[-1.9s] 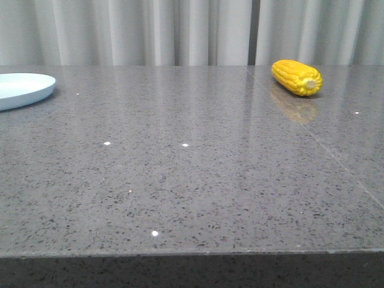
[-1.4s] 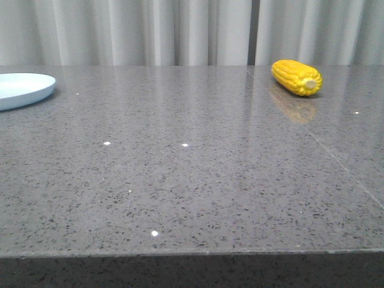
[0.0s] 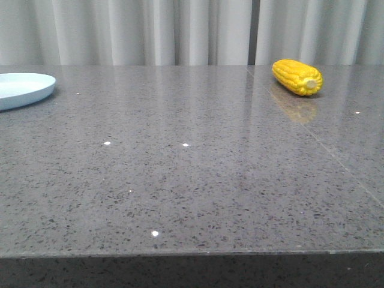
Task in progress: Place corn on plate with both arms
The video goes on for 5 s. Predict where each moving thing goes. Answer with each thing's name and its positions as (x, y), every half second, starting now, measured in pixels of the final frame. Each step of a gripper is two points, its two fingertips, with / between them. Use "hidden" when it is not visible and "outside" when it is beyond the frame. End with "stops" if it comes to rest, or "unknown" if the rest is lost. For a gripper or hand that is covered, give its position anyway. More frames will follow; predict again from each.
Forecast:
light blue plate: (0, 92) (0, 92) (0, 92) (0, 92) (0, 92) (13, 92) (73, 91) (133, 90) (167, 94) (168, 104) (168, 106)
robot's left gripper: outside outside outside outside outside outside (76, 41)/(77, 40) (116, 65)/(117, 64) (112, 76)/(113, 76) (104, 82)/(124, 77) outside

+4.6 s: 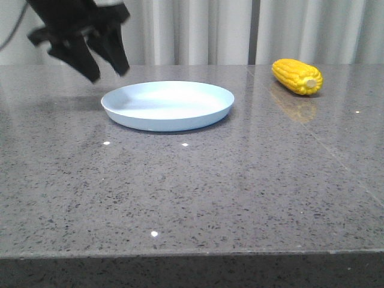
yellow corn cob: (297, 77) (297, 77) (297, 77) (297, 77) (297, 77) (297, 77) (299, 72) (283, 43) (189, 31) (174, 68) (164, 91)
robot's left gripper: (99, 72)/(120, 67) outside outside outside stops
robot's right gripper: outside outside outside outside (379, 12)/outside (301, 42)/(340, 46) (287, 75)/(311, 77) (281, 30)/(305, 33) (159, 30)/(189, 42) (150, 83)/(177, 92) (154, 29)/(198, 41)

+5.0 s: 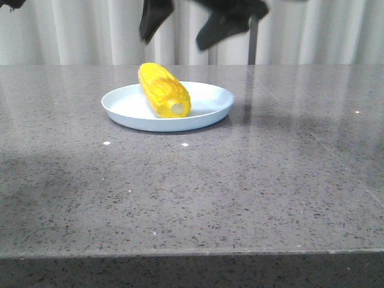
robot's right gripper: (155, 27)/(199, 39) outside outside outside outside outside outside outside outside outside outside

